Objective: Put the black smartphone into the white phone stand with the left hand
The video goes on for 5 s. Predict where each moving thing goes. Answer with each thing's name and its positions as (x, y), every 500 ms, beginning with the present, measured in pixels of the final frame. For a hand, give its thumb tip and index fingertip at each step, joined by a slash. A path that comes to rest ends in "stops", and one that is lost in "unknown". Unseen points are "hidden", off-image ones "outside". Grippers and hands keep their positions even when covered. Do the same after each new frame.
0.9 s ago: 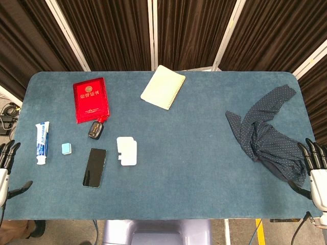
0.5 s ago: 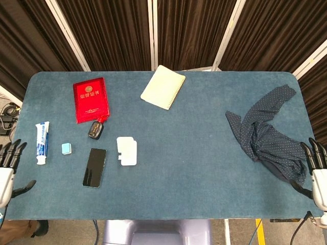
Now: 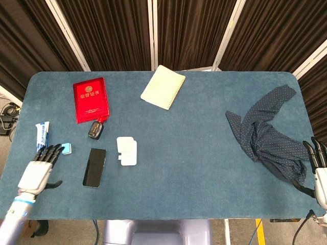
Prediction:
black smartphone: (95, 168) (95, 168) (98, 168) (106, 168) (110, 168) (110, 167) (110, 167) (107, 170) (103, 170) (97, 162) (98, 143)
left robot hand: (62, 182)/(64, 148) (78, 180)/(82, 148) (88, 179)/(93, 147) (101, 179)/(108, 148) (100, 180)/(112, 149) (100, 181)/(116, 156) (99, 179)/(116, 158) (99, 178)/(113, 161) (97, 176)/(108, 161) (91, 168)/(102, 156) (93, 151)/(105, 144)

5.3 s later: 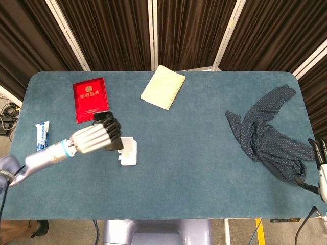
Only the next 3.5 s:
black smartphone: (108, 131) (122, 135) (126, 138) stops
left robot hand: (104, 140)/(120, 136) (115, 141)/(134, 141) (118, 144)/(138, 145) (118, 146)/(138, 148) (119, 148)/(142, 148) (119, 146)/(147, 139) (92, 147)/(105, 123) (53, 153)/(49, 115)
right robot hand: (295, 178)/(309, 139) (298, 177)/(314, 138) (300, 176)/(319, 140) (300, 176)/(321, 140) (301, 176)/(321, 140) (300, 177)/(320, 140) (298, 177)/(317, 139) (298, 177)/(314, 138)

